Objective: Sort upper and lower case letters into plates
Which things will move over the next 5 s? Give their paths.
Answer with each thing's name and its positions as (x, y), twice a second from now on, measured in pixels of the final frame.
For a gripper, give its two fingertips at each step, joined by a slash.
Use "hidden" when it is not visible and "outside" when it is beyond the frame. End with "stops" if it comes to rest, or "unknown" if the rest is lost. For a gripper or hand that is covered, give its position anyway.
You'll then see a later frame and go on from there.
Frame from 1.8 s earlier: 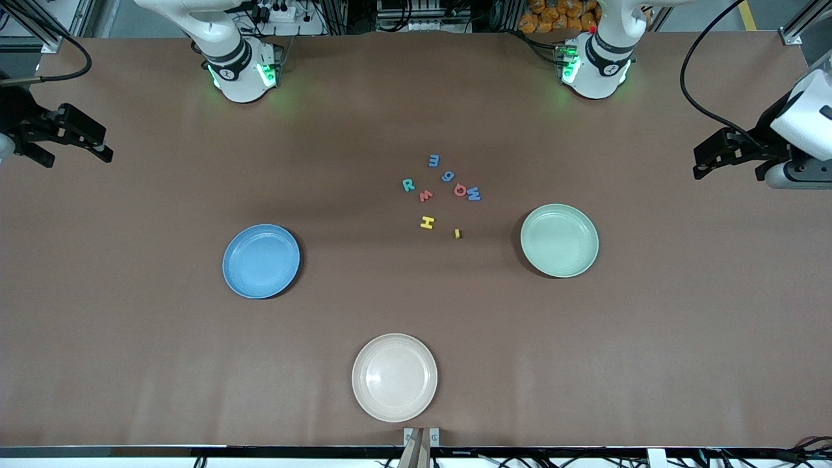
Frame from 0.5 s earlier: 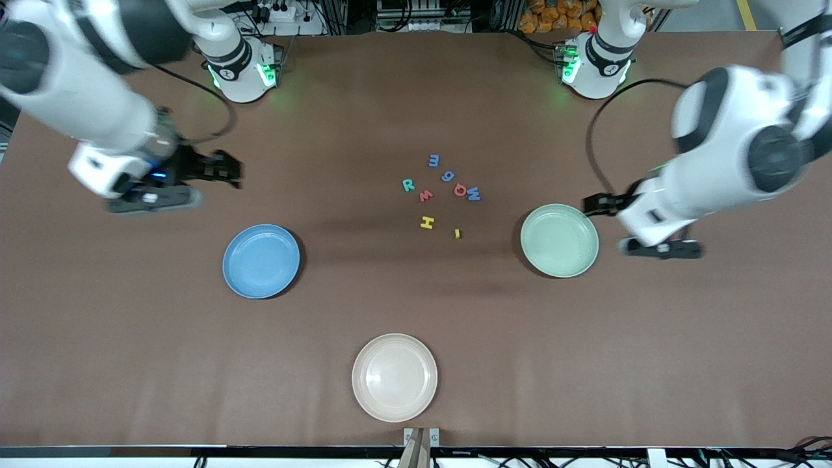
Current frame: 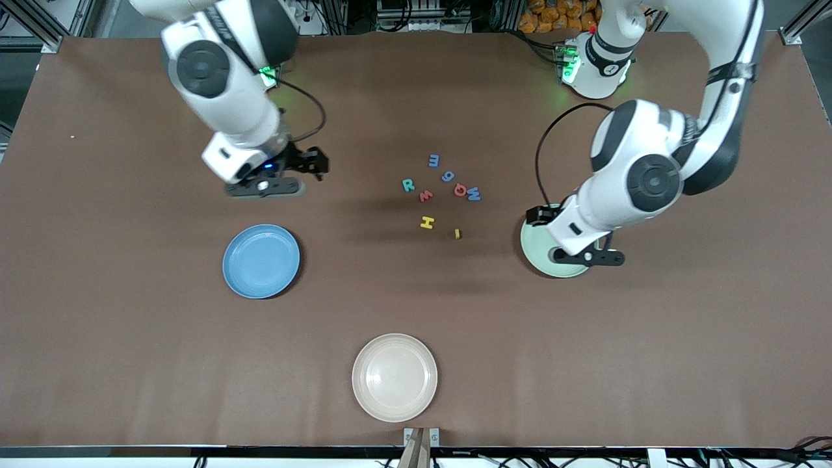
blue lowercase m: (433, 161) (433, 161) (433, 161) hidden hidden (433, 161) (432, 162) (417, 178) hidden hidden hidden
robot's left gripper: (533, 224)/(574, 226) (501, 227)/(538, 224) (477, 219)/(509, 209) (469, 209)/(499, 198) (462, 197)/(491, 187) (461, 201)/(490, 190) (463, 205)/(491, 194) (463, 205)/(491, 194) (461, 203)/(485, 194) (463, 202)/(479, 195) (464, 201)/(477, 196)
robot's right gripper: (278, 178)/(320, 176) (351, 159)/(387, 161) (391, 159)/(420, 166) (407, 160)/(433, 169) (421, 157)/(445, 163) (423, 160)/(441, 164) (429, 163)/(437, 165) (410, 178)/(419, 179) (368, 180)/(378, 181) (291, 217)/(302, 218) (245, 245)/(255, 246)

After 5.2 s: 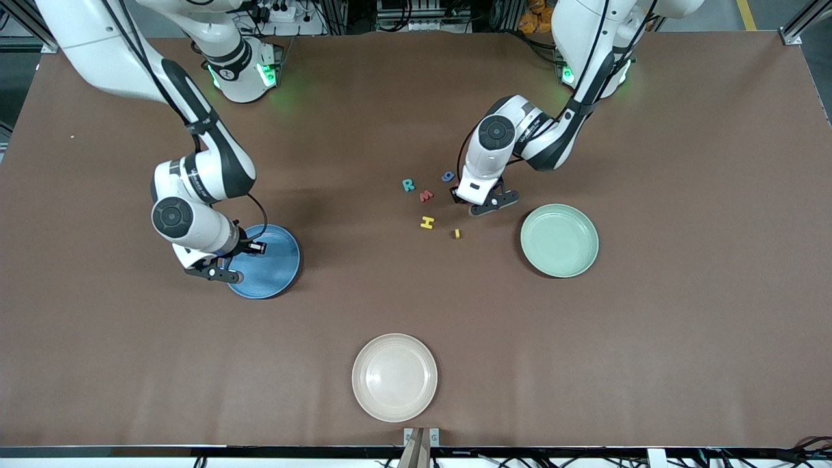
robot's left gripper: (464, 201)/(477, 197) (480, 209)/(491, 205) (504, 224)/(517, 222) (529, 235)/(542, 235) (514, 232)/(547, 231) (483, 225)/(515, 215) (483, 226)/(515, 215) (483, 226)/(515, 215) (483, 226)/(515, 216) (462, 208)/(493, 199) (447, 189)/(477, 182)
robot's right gripper: (246, 249)/(256, 251) (238, 249)/(259, 254) (296, 223)/(330, 236) (392, 179)/(422, 193) (422, 174)/(442, 186) (431, 174)/(449, 186) (435, 170)/(451, 182) (441, 177)/(449, 182) (434, 185)/(441, 190) (343, 199)/(353, 204) (256, 236)/(265, 240)

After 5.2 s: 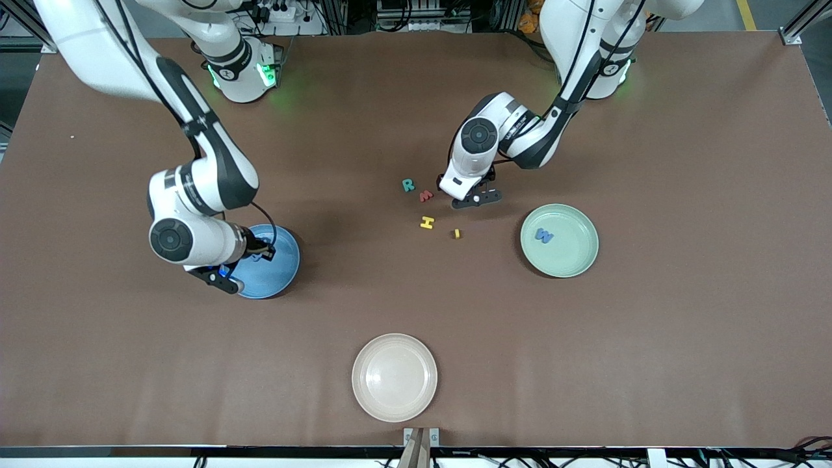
robot's left gripper: (448, 190)/(478, 183) (450, 190)/(476, 185) (452, 191)/(472, 186) (451, 196)/(471, 192) (451, 197)/(470, 192) (452, 196)/(466, 193) (453, 196)/(465, 193) (453, 197)/(465, 193) (467, 203)/(480, 200) (489, 210)/(502, 208) (515, 218)/(529, 217)
robot's right gripper: (258, 242)/(267, 247) (253, 254)/(265, 260) (264, 253)/(282, 262) (327, 239)/(345, 248) (371, 237)/(390, 245) (376, 239)/(396, 246) (377, 238)/(396, 246) (377, 239)/(396, 246) (388, 239)/(407, 247) (419, 232)/(441, 239) (437, 234)/(459, 239)

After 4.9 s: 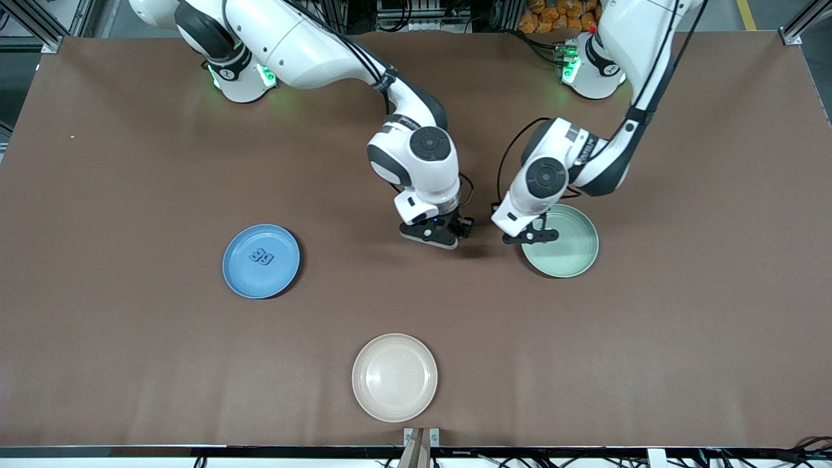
yellow lowercase i: hidden hidden (458, 233) (458, 233) hidden hidden hidden (275, 236) (263, 239) stops
robot's left gripper: (509, 216)/(522, 214) (536, 225)/(550, 225) (561, 230)/(576, 232) (550, 227)/(583, 232) (541, 225)/(575, 229) (532, 225)/(566, 226) (459, 206)/(492, 200) (426, 203)/(456, 192) (415, 210)/(444, 198) (402, 198)/(428, 180) (402, 194)/(427, 176)
robot's right gripper: (434, 234)/(456, 240) (443, 236)/(464, 239) (444, 239)/(463, 240) (445, 240)/(462, 240) (452, 242)/(455, 242) (429, 249)/(433, 249) (327, 242)/(331, 243) (261, 240)/(264, 241) (247, 246)/(261, 250) (242, 249)/(265, 256) (242, 251)/(265, 257)

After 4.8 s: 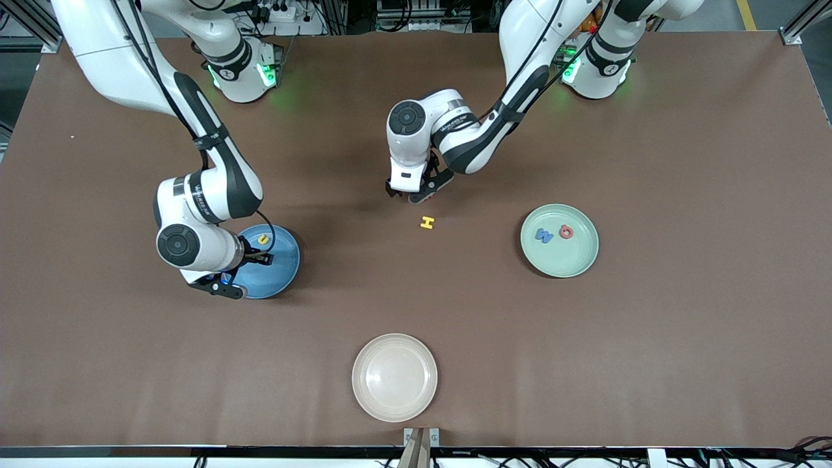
robot's left gripper: (400, 193)/(425, 175) (402, 194)/(427, 176) (400, 191)/(424, 173) (401, 191)/(418, 179) (403, 191)/(415, 183) (406, 192)/(413, 186) (421, 202)/(428, 196) (459, 206)/(469, 202) (513, 223)/(524, 220) (538, 222)/(549, 221) (559, 220)/(569, 220)
robot's right gripper: (241, 251)/(265, 257) (242, 251)/(265, 257) (242, 251)/(265, 257) (243, 251)/(265, 257) (265, 251)/(289, 256) (279, 247)/(303, 250) (308, 242)/(332, 246) (338, 231)/(362, 236) (376, 215)/(397, 223) (394, 205)/(412, 214) (415, 198)/(433, 207)

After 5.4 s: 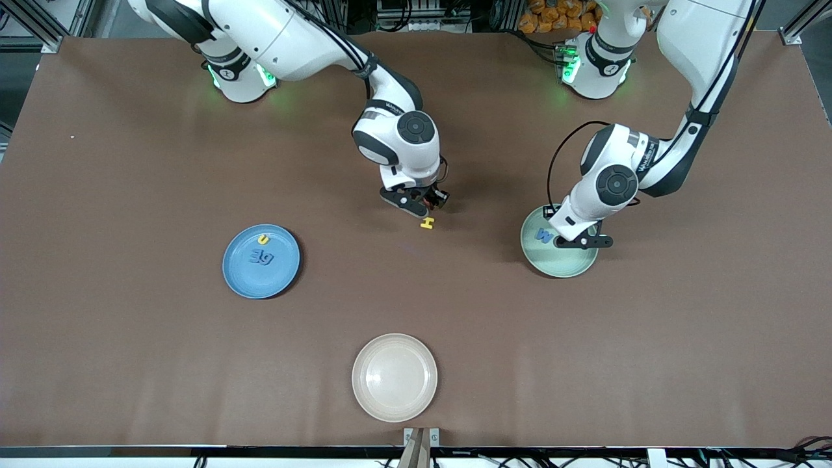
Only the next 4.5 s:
robot's left gripper: (555, 219)/(569, 219) (545, 221)/(578, 220) (533, 230)/(567, 227) (499, 233)/(532, 226) (445, 233)/(477, 221) (422, 238)/(447, 219) (417, 236)/(439, 214) (418, 238)/(438, 214) (418, 238)/(433, 212) (418, 235)/(429, 217)
robot's right gripper: (414, 199)/(431, 207) (421, 199)/(437, 207) (421, 201)/(435, 208) (423, 208)/(431, 212) (368, 219)/(378, 223) (263, 246)/(273, 251) (251, 267)/(260, 271) (234, 260)/(260, 273) (201, 230)/(238, 247) (150, 200)/(196, 208)

